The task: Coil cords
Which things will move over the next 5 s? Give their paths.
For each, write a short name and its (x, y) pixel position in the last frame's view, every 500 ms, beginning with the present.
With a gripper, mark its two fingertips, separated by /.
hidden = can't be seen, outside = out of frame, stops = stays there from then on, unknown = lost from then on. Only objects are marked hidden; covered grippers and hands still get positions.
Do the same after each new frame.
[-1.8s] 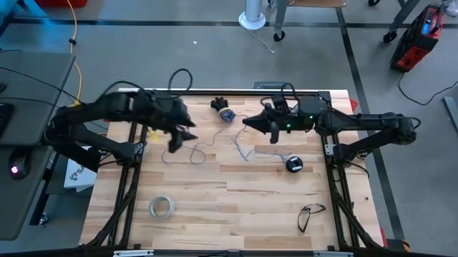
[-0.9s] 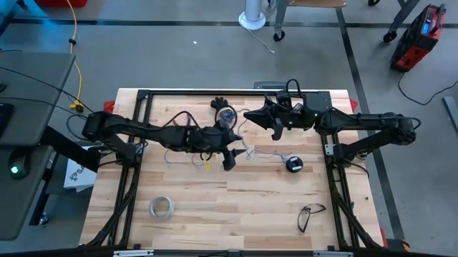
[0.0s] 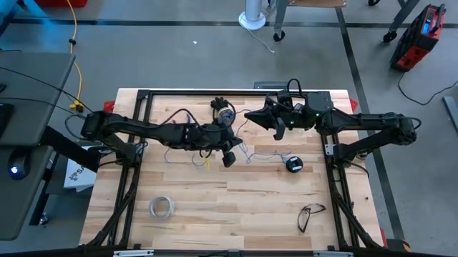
thin blue cord: (224, 147) (220, 146) (219, 138) (217, 133) (216, 131) (211, 128) (205, 128) (206, 135) (205, 139) (205, 142) (205, 143)
robot's left gripper: (241, 141)/(241, 141) (210, 114)/(210, 114) (202, 91)/(202, 91) (202, 90)/(202, 90) (201, 89)/(201, 89) (169, 82)/(169, 82) (146, 91)/(146, 91) (151, 112)/(154, 114) (150, 124)/(157, 131) (179, 120)/(185, 128) (235, 128)/(236, 141)
robot's right gripper: (244, 115)/(244, 115) (257, 107)/(257, 100) (252, 135)/(253, 127) (236, 137)/(239, 130) (234, 137)/(235, 134) (247, 137)/(247, 137) (260, 129)/(260, 129) (259, 136)/(259, 136) stops

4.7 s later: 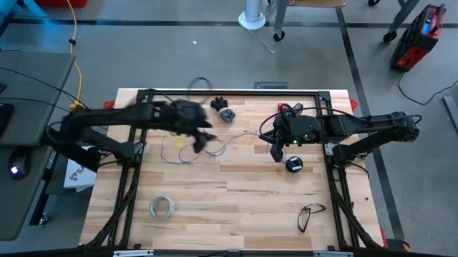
thin blue cord: (205, 143) (205, 143) (205, 143) (203, 141) (201, 123) (198, 113) (196, 110) (196, 109) (195, 108) (194, 114) (195, 139)
black cord spool: (294, 164) (294, 164) (294, 164) (294, 164) (251, 156) (213, 148) (202, 147) (208, 151) (210, 152) (210, 153) (213, 156)
robot's left gripper: (212, 126)/(216, 137) (240, 129)/(240, 142) (244, 133)/(245, 137) (232, 130)/(232, 130) (187, 83)/(187, 83) (182, 51)/(182, 51) (188, 46)/(188, 46) (184, 44)/(184, 44) (184, 44)/(184, 44) (177, 41)/(177, 41) (161, 90)/(164, 94)
robot's right gripper: (259, 138)/(259, 138) (259, 139)/(259, 139) (259, 139)/(259, 139) (257, 129)/(257, 128) (255, 124)/(257, 118) (260, 139)/(262, 132) (246, 147)/(249, 140) (216, 150)/(219, 144) (204, 145)/(207, 140) (206, 146)/(207, 146) (216, 151)/(216, 151)

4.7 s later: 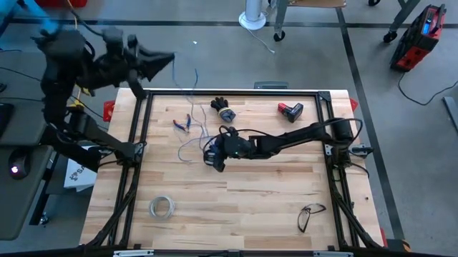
thin blue cord: (194, 119) (197, 145) (203, 146) (210, 151) (212, 154) (213, 154) (214, 155) (214, 154) (214, 154) (215, 153) (220, 150)
black cord spool: (210, 153) (217, 155) (234, 153) (251, 168) (251, 166) (248, 160) (248, 161) (247, 161) (247, 161) (248, 161) (254, 161)
robot's left gripper: (175, 56)/(175, 57) (162, 102)/(167, 108) (207, 134)/(212, 141) (242, 143)/(243, 150) (244, 145)/(246, 153) (236, 152)/(236, 152) (234, 152)/(234, 152) (238, 138)/(238, 138) (238, 138)/(238, 138) (241, 136)/(241, 136) (226, 133)/(228, 137)
robot's right gripper: (209, 147)/(209, 147) (226, 154)/(226, 154) (243, 151)/(243, 151) (252, 148)/(252, 148) (252, 152)/(252, 152) (252, 149)/(252, 149) (262, 137)/(262, 137) (250, 148)/(253, 141) (249, 146)/(252, 138) (250, 143)/(250, 143) (257, 133)/(257, 133)

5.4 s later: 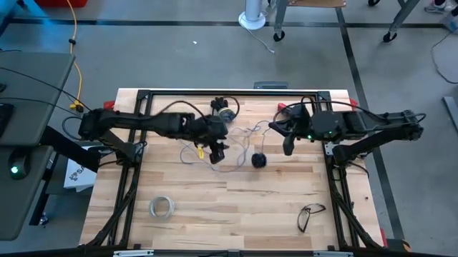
thin blue cord: (223, 147) (223, 148) (222, 148) (220, 148) (213, 145) (207, 142) (211, 146) (216, 150) (220, 153) stops
black cord spool: (259, 161) (258, 156) (258, 151) (261, 151) (280, 166) (300, 181) stops
robot's left gripper: (225, 138)/(228, 146) (241, 131)/(242, 141) (244, 130)/(245, 140) (246, 136)/(246, 137) (211, 118)/(211, 118) (176, 95)/(176, 95) (174, 95)/(174, 96) (174, 121)/(177, 126) (212, 139)/(215, 148) (247, 165)/(248, 174) (257, 168)/(255, 178)
robot's right gripper: (268, 125)/(268, 125) (267, 129)/(267, 129) (266, 129)/(266, 129) (266, 128)/(266, 128) (283, 102)/(283, 102) (299, 84)/(299, 84) (297, 87)/(297, 87) (288, 117)/(288, 117) (293, 158)/(297, 151) (300, 193)/(303, 187) (306, 190)/(310, 184)

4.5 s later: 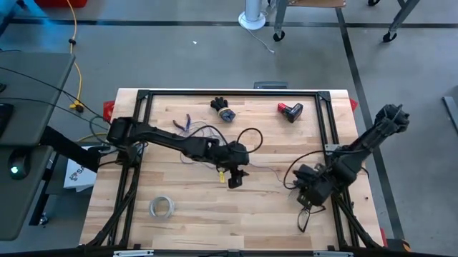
thin blue cord: (220, 152) (220, 152) (220, 152) (219, 151) (210, 145) (209, 136) (207, 133) (204, 130) (202, 126) (202, 125) (208, 125)
black cord spool: (301, 183) (301, 183) (301, 183) (296, 182) (238, 162) (245, 149) (223, 150) (209, 147) (211, 147) (209, 141) (238, 141)
robot's left gripper: (247, 165)/(248, 174) (257, 168)/(255, 178) (269, 164)/(268, 173) (262, 170)/(262, 170) (252, 132)/(252, 132) (225, 93)/(225, 93) (219, 84)/(219, 84) (212, 70)/(212, 70) (195, 54)/(195, 54) (200, 56)/(200, 56) (211, 56)/(211, 56)
robot's right gripper: (300, 193)/(303, 187) (306, 190)/(310, 184) (304, 189)/(309, 183) (299, 189)/(304, 183) (286, 176)/(290, 170) (267, 170)/(270, 164) (258, 162)/(260, 156) (259, 158)/(260, 150) (257, 153)/(258, 145) (252, 147)/(254, 139) (240, 143)/(242, 133)

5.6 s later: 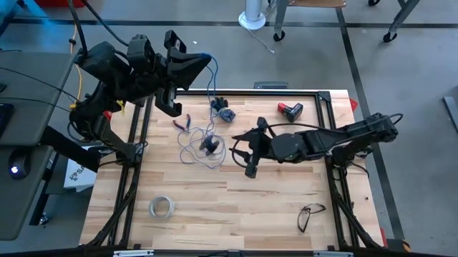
thin blue cord: (205, 125) (206, 125) (206, 125) (206, 125) (206, 125) (205, 125) (206, 125) (207, 125) (209, 134) (214, 140) (220, 139)
black cord spool: (209, 145) (231, 145) (227, 145) (224, 144) (229, 147) (222, 144) (231, 144) (239, 144) (262, 126) (277, 111) (280, 106)
robot's left gripper: (211, 56)/(211, 56) (210, 55)/(210, 55) (210, 56)/(210, 56) (210, 56)/(210, 56) (210, 55)/(210, 55) (209, 55)/(209, 55) (209, 55)/(209, 55) (209, 51)/(209, 51) (185, 62)/(189, 68) (204, 124)/(209, 131) (236, 132)/(239, 140)
robot's right gripper: (229, 148)/(232, 138) (227, 146)/(230, 136) (229, 142)/(229, 141) (226, 146)/(230, 136) (226, 144)/(228, 139) (226, 144)/(227, 140) (226, 141)/(229, 133) (231, 140)/(231, 140) (256, 131)/(256, 131) (285, 90)/(285, 90) (283, 94)/(283, 94)

